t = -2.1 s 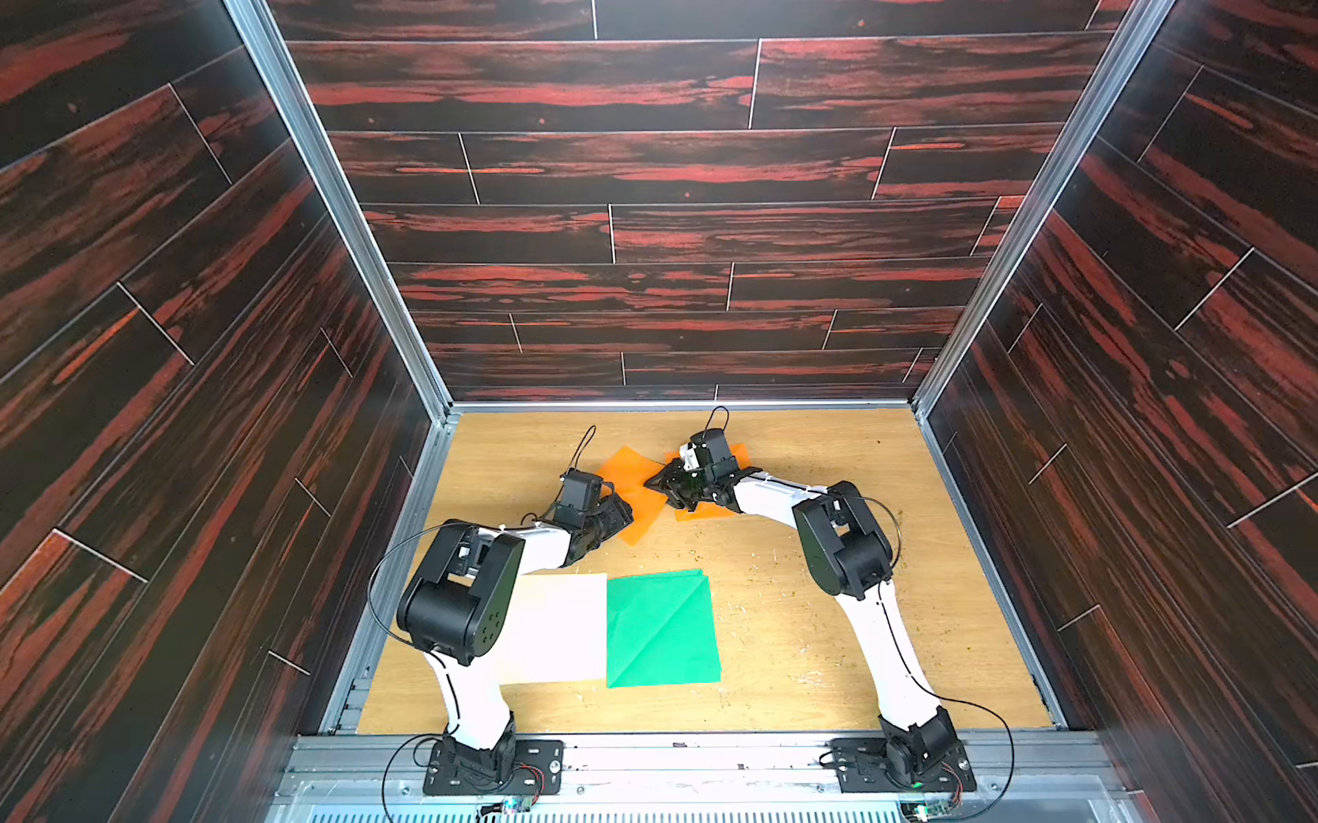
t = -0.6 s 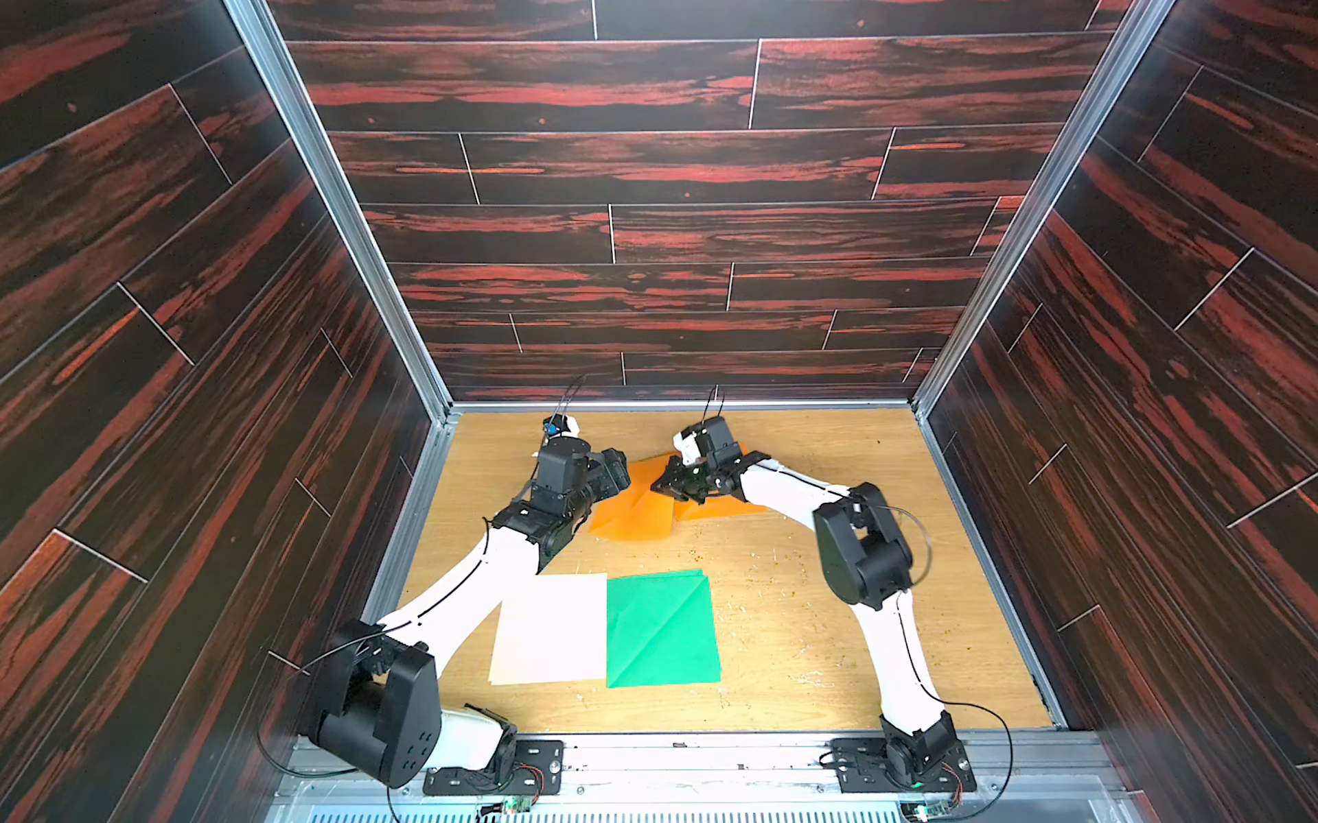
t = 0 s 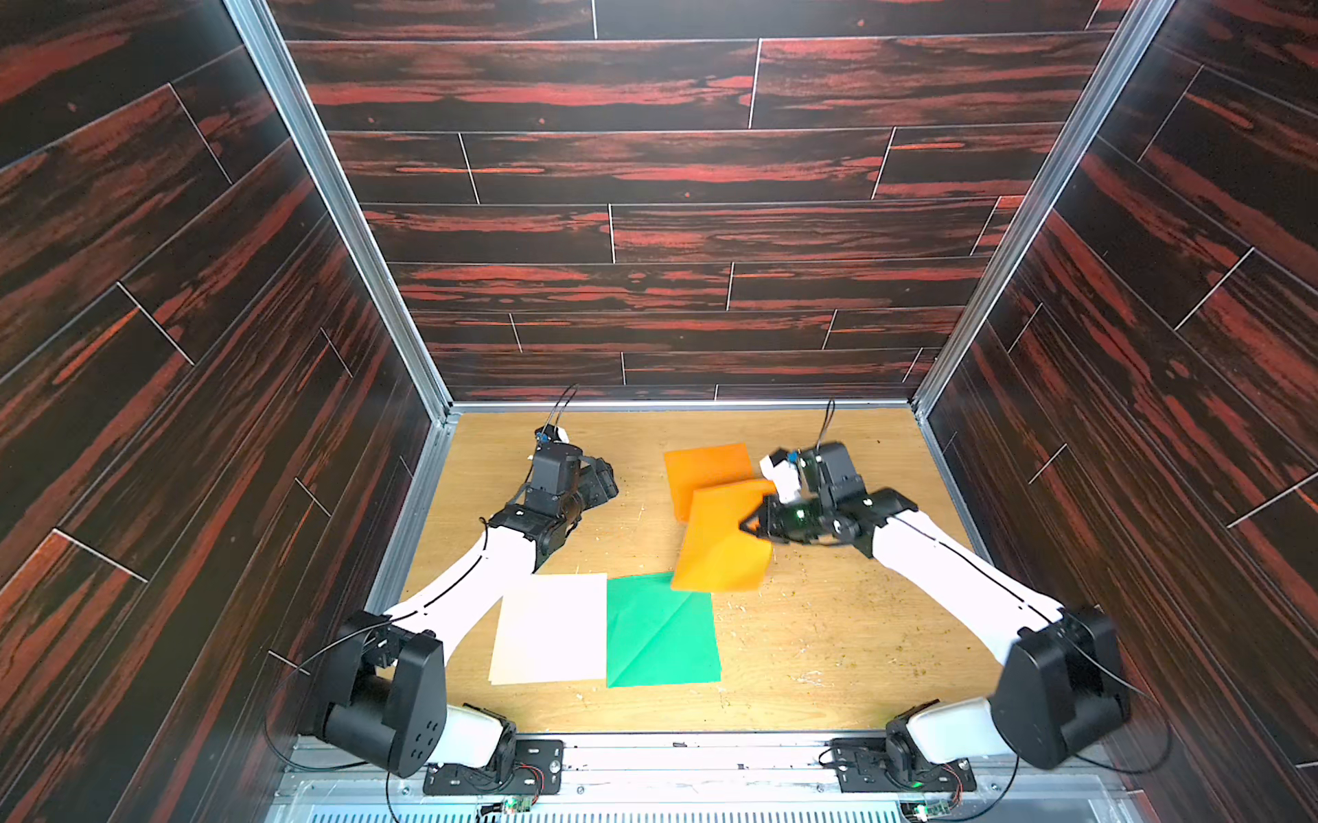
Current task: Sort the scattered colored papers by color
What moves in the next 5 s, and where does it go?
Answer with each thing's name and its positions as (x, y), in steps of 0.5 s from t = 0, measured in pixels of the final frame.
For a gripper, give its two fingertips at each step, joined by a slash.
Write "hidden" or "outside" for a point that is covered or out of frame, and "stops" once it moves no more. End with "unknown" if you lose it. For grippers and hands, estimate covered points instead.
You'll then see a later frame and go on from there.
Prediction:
orange paper sheet: (725, 537) (774, 595) (786, 601) stops
robot's left gripper: (576, 482)/(610, 469) (583, 487)/(616, 473) (583, 488)/(616, 475) (581, 492)/(613, 478) (583, 494)/(615, 481) (584, 494)/(616, 481) (589, 497)/(620, 483) (630, 482)/(650, 463) (645, 483)/(662, 463) (643, 499)/(661, 478) (644, 512)/(663, 492)
robot's right gripper: (740, 526)/(740, 526) (794, 583)/(795, 583) (813, 595)/(814, 595) (805, 598)/(806, 598) (812, 596)/(827, 594) (812, 588)/(842, 585) (803, 533)/(839, 536) (732, 475)/(749, 477) (730, 461)/(745, 463) (729, 472)/(745, 475) (717, 488)/(730, 494)

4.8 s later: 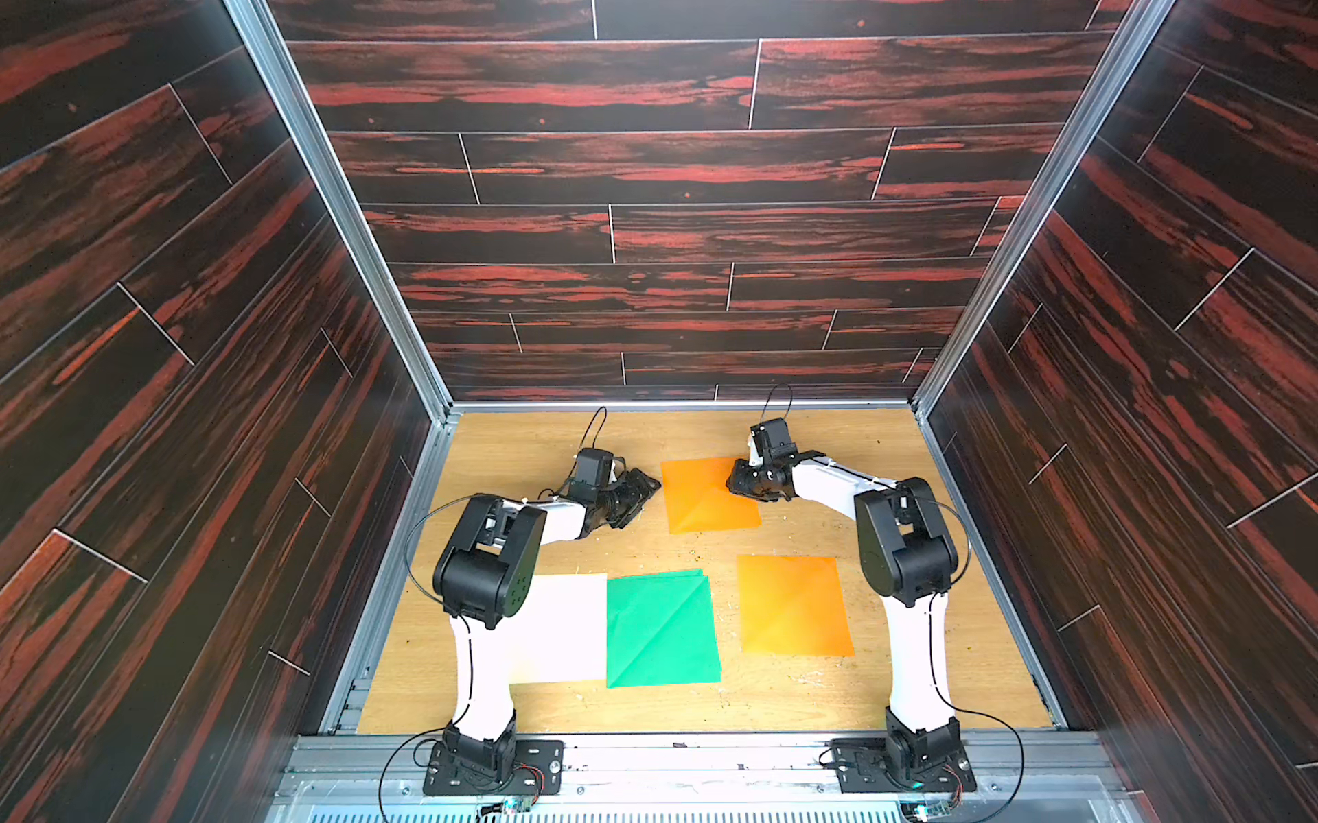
orange paper sheet: (708, 494) (690, 500) (686, 496) (683, 499) (682, 501) (680, 502) (676, 503) (671, 505) stops
robot's left gripper: (642, 506)/(660, 485) (653, 517)/(673, 497) (659, 514)/(678, 494) (661, 509)/(679, 489) (663, 506)/(681, 486) (666, 494)/(683, 474) (629, 497)/(651, 477) (607, 513)/(633, 493) (600, 532)/(626, 513) stops
robot's right gripper: (727, 485)/(742, 489) (706, 492)/(718, 499) (698, 494)/(710, 502) (690, 496)/(704, 507) stops

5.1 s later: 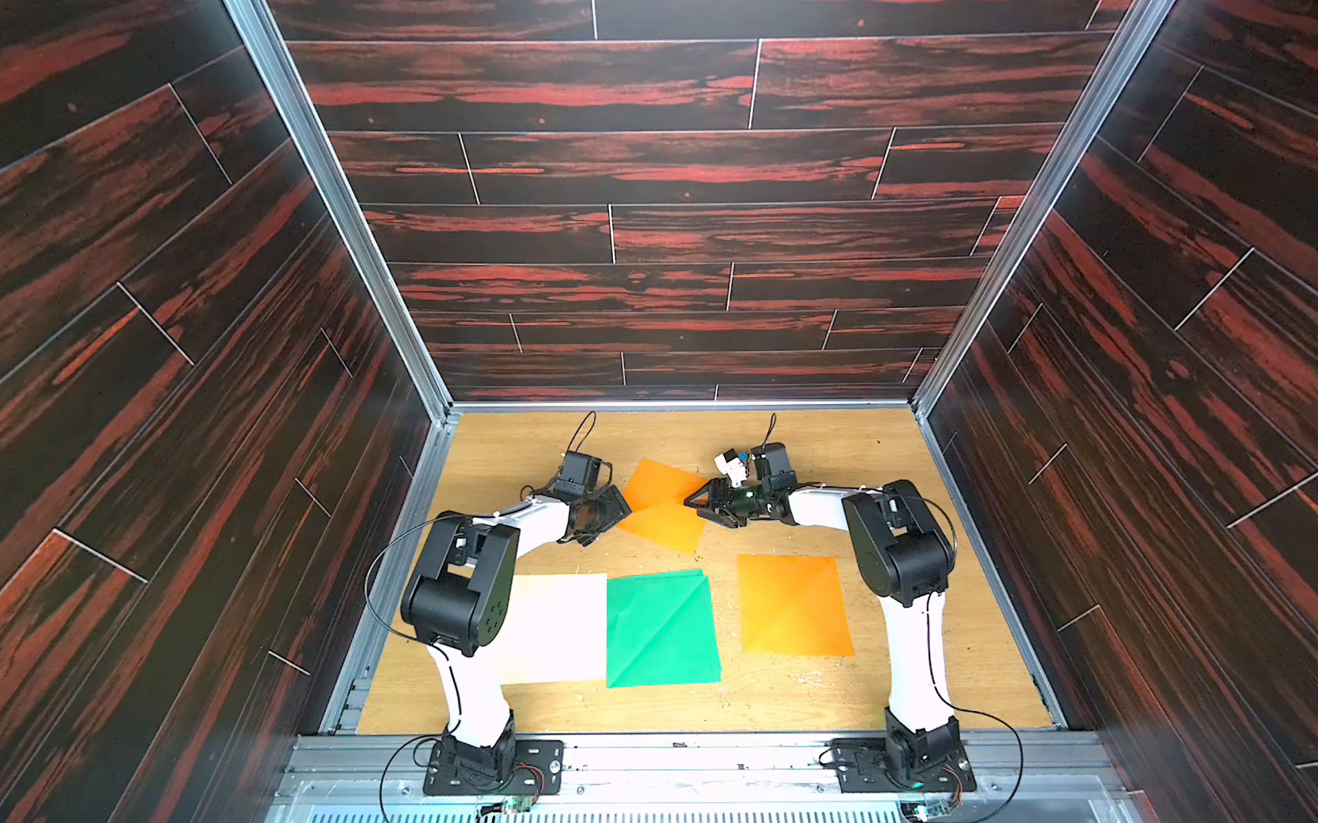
robot's left gripper: (601, 527)/(626, 508) (606, 520)/(631, 500) (613, 518)/(637, 499) (615, 519)/(638, 500) (624, 518)/(643, 497) (627, 515)/(640, 491) (626, 508)/(634, 483) (637, 493)/(642, 468) (648, 486)/(651, 463) stops

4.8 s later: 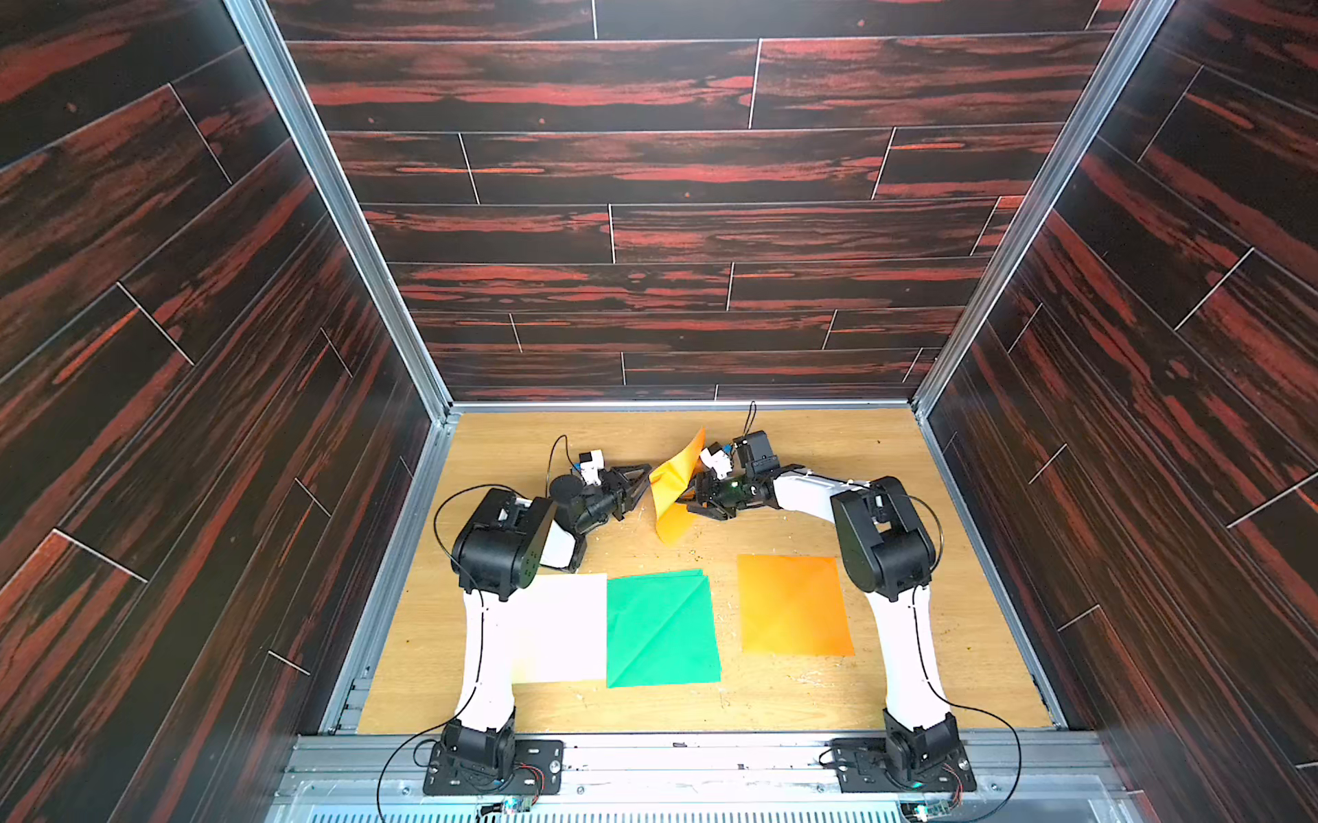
orange paper sheet: (680, 484) (678, 488) (675, 488) (688, 495) (700, 503) (713, 510) (710, 509) (708, 508) (711, 506) (717, 508) (723, 510)
robot's left gripper: (651, 477)/(651, 467) (645, 469)/(645, 466) (644, 477)/(644, 477) (638, 481)/(645, 473) (632, 503)/(637, 498) (630, 488)/(635, 483) (630, 507)/(638, 499) (656, 536)/(667, 528) (662, 535)/(675, 524) (671, 519)/(682, 506) (677, 508)/(682, 501)
robot's right gripper: (675, 500)/(690, 510) (675, 501)/(690, 510) (675, 501)/(690, 510) (674, 501)/(690, 510) (687, 506)/(707, 514) (675, 499)/(703, 504) (681, 513)/(709, 522) stops

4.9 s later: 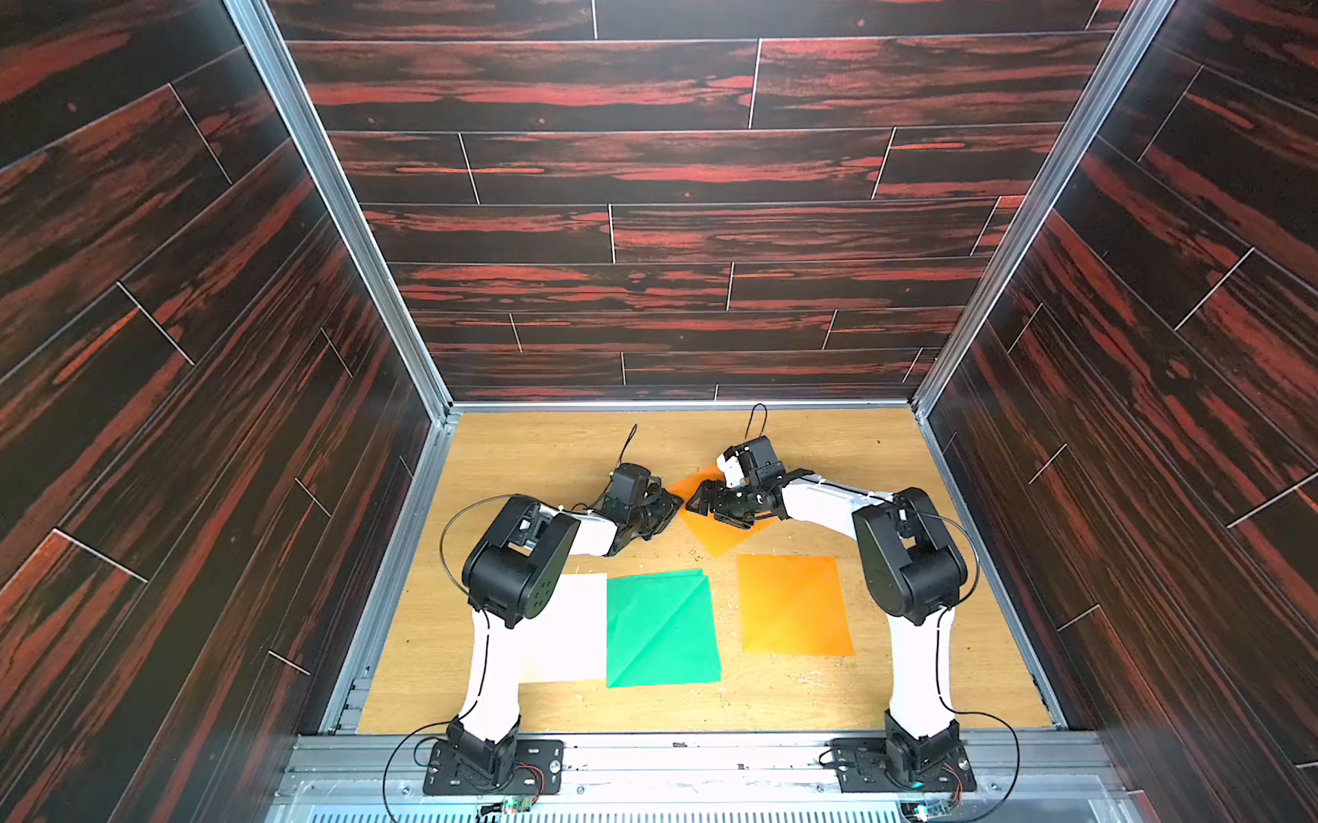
orange paper sheet: (723, 510) (725, 511) (727, 512) (727, 510) (727, 507) (722, 502) (711, 500) (704, 502) (700, 506) (692, 511) (685, 514)
robot's right gripper: (687, 507)/(714, 517) (680, 506)/(703, 517) (695, 491)/(718, 502) (734, 481)/(760, 492) (736, 491)/(764, 502) (721, 489)/(747, 499) (706, 492)/(730, 502) (695, 499)/(716, 510) stops

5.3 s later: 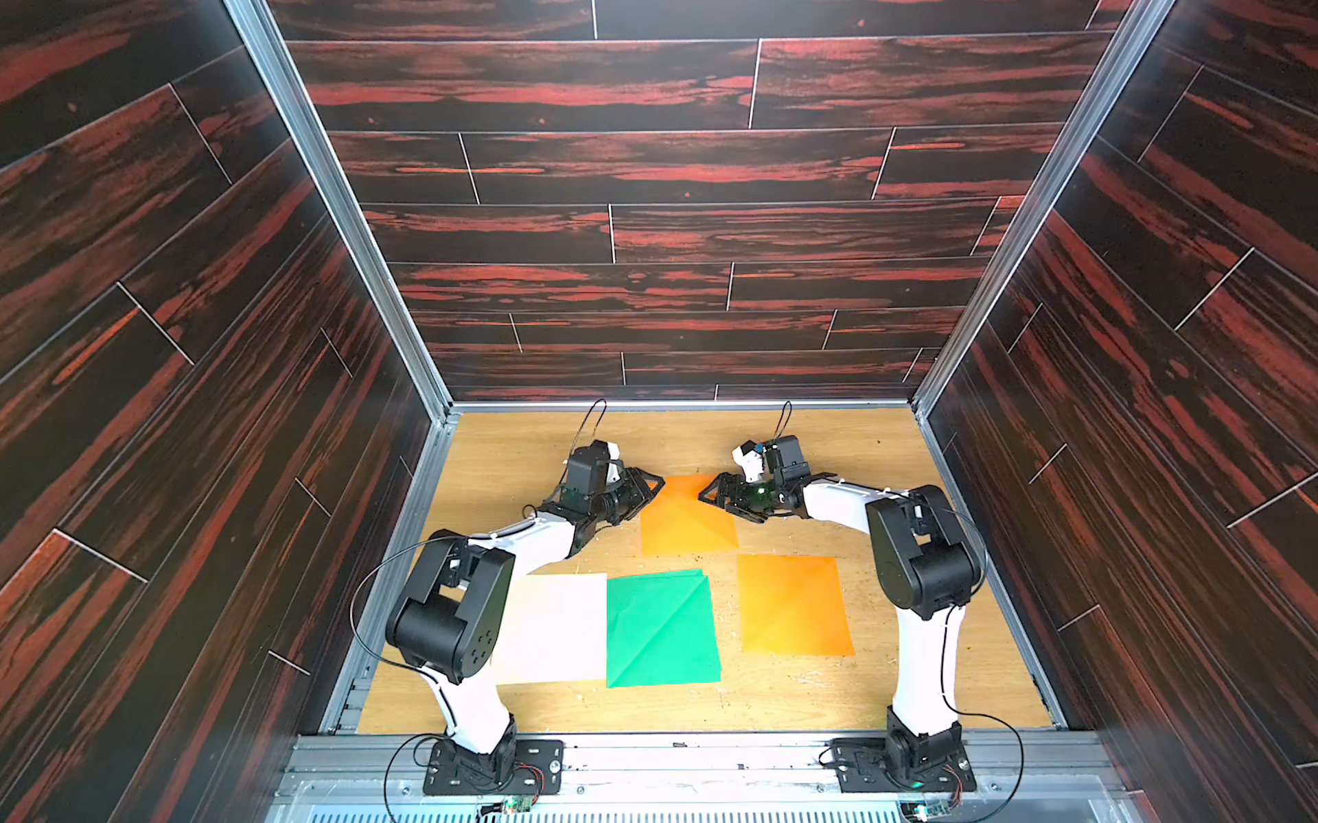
robot's right gripper: (701, 497)/(727, 508) (719, 509)/(751, 517) (691, 499)/(720, 506) (693, 497)/(725, 503) (711, 500)/(744, 508) (683, 499)/(712, 508) (672, 496)/(696, 506) (662, 512)/(685, 518) (664, 513)/(686, 516) (669, 509)/(687, 511) (676, 509)/(689, 509)

